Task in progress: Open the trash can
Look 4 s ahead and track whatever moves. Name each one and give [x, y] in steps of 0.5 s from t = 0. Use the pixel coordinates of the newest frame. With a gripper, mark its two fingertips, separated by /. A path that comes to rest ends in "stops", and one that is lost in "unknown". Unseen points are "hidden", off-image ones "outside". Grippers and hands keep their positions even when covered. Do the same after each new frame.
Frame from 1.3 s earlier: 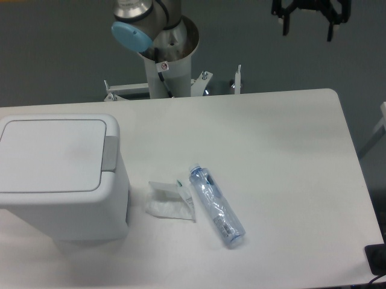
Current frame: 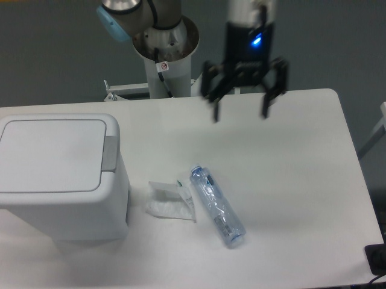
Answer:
white trash can lid: [52, 155] [52, 155] [52, 155] [52, 155] [52, 155] [52, 155] [52, 155] [34, 151] [8, 144]
gripper: [265, 114]/[220, 118] [188, 155]/[145, 154] [164, 159]/[121, 156] [162, 159]/[120, 156] [158, 160]/[116, 157] stops

